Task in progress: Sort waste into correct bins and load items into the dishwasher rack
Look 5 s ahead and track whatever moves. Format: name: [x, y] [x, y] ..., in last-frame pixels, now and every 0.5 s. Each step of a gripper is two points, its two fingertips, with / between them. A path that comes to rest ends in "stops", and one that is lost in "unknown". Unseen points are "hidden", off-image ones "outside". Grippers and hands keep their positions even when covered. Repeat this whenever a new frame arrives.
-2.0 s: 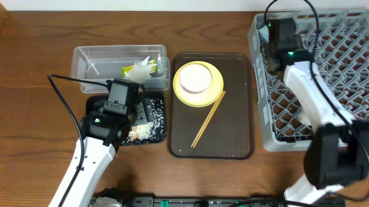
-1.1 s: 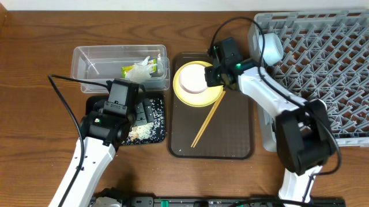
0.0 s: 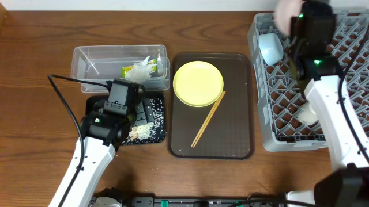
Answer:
pink bowl: [288, 15] [329, 18] [330, 27] [330, 36] [314, 41] [308, 42] stops
yellow plate: [198, 84] [198, 84] [198, 84] [198, 84] [198, 84] [198, 84] [198, 84] [198, 84] [205, 76] [225, 59] [305, 57]
robot's right gripper: [323, 12]/[323, 12] [335, 21]/[335, 21] [336, 30]/[336, 30] [338, 33]/[338, 33] [315, 36]/[323, 34] [292, 46]/[307, 42] [242, 61]/[259, 57] [217, 83]/[229, 83] [220, 83]/[220, 83] [258, 53]/[258, 53] [344, 52]/[344, 52]

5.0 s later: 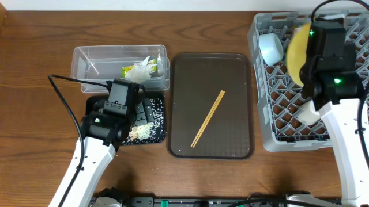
yellow plate: [305, 55] [308, 76] [303, 78] [298, 80] stops
wooden chopstick: [209, 119] [209, 119] [209, 119] [209, 119] [209, 119] [215, 123] [217, 124] [219, 125] [223, 125] [244, 114] [275, 94]
robot's right gripper: [342, 50]/[342, 50] [336, 67]/[336, 67] [306, 65]/[330, 65] [249, 80]/[268, 79] [212, 107]/[226, 107] [211, 114]/[223, 114] [212, 114]/[223, 115] [215, 113]/[227, 113] [222, 120]/[225, 120] [242, 100]/[242, 100] [279, 84]/[279, 84]

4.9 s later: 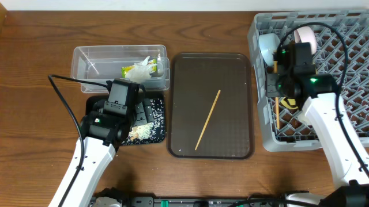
wooden chopstick: [277, 95] [270, 91] [270, 91] [270, 91] [270, 91] [270, 91] [270, 92] [269, 92] hidden hidden hidden
wooden chopstick: [208, 120] [208, 120] [208, 120] [218, 113] [229, 106] [259, 90] [284, 90] hidden hidden hidden hidden
robot's left gripper: [119, 112]/[147, 107] [119, 112]/[147, 107] [119, 112]/[147, 107] [119, 112]/[147, 107] [119, 112]/[147, 107] [119, 112]/[147, 107] [119, 112]/[147, 107] [119, 113]/[147, 107] [121, 110]/[150, 109] [114, 129]/[144, 129] [101, 139]/[133, 141]
robot's right gripper: [276, 83]/[276, 83] [267, 82]/[276, 81] [234, 86]/[244, 84] [207, 115]/[216, 114] [212, 117]/[212, 117] [257, 83]/[257, 83] [282, 86]/[282, 86] [278, 90]/[283, 89] [269, 74]/[280, 74] [269, 91]/[292, 92] [268, 130]/[300, 129]

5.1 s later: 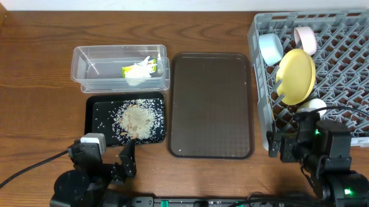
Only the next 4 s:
robot's left gripper: [102, 139]/[133, 141] [102, 139]/[133, 141] [102, 139]/[133, 141] [102, 139]/[133, 141] [102, 139]/[133, 141] [102, 139]/[133, 141] [99, 136]/[130, 135] [103, 118]/[131, 116] [103, 118]/[132, 117]
robot's right gripper: [268, 134]/[299, 133] [269, 139]/[301, 138] [278, 128]/[314, 124] [267, 118]/[299, 114] stops

